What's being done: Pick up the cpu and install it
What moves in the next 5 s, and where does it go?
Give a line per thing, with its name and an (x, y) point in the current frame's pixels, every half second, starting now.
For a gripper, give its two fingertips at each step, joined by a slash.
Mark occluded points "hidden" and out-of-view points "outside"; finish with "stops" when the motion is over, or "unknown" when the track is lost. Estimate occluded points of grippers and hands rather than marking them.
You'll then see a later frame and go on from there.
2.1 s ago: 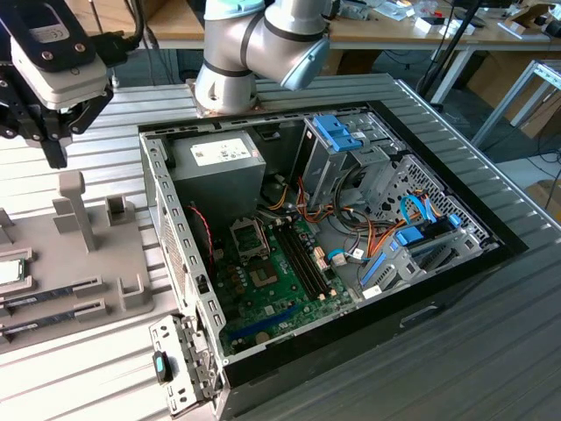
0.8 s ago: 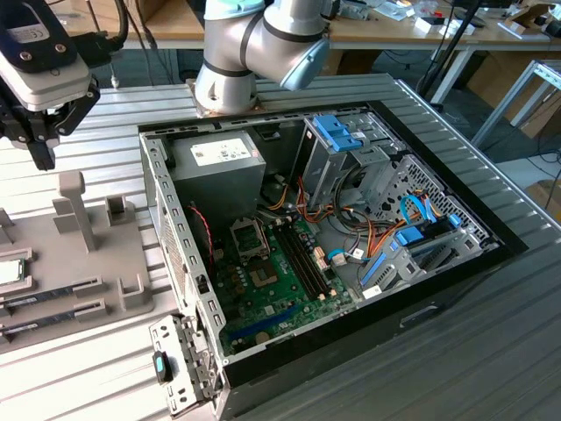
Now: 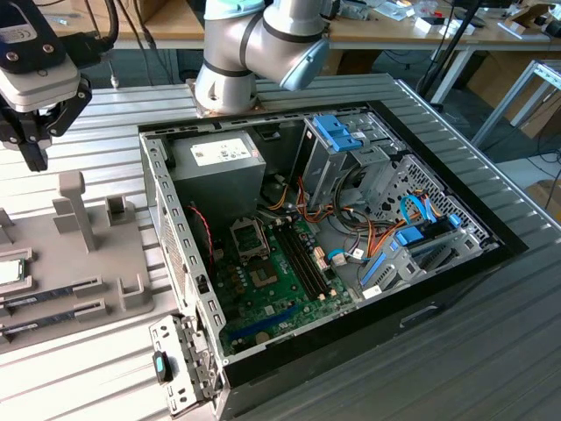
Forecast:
gripper: (39, 164)/(39, 164) (33, 165)/(33, 165) (28, 166)/(28, 166) (23, 166)/(22, 167) (17, 167)/(16, 167) (13, 168)/(12, 168) (5, 169)/(4, 169) (0, 170)/outside outside outside outside

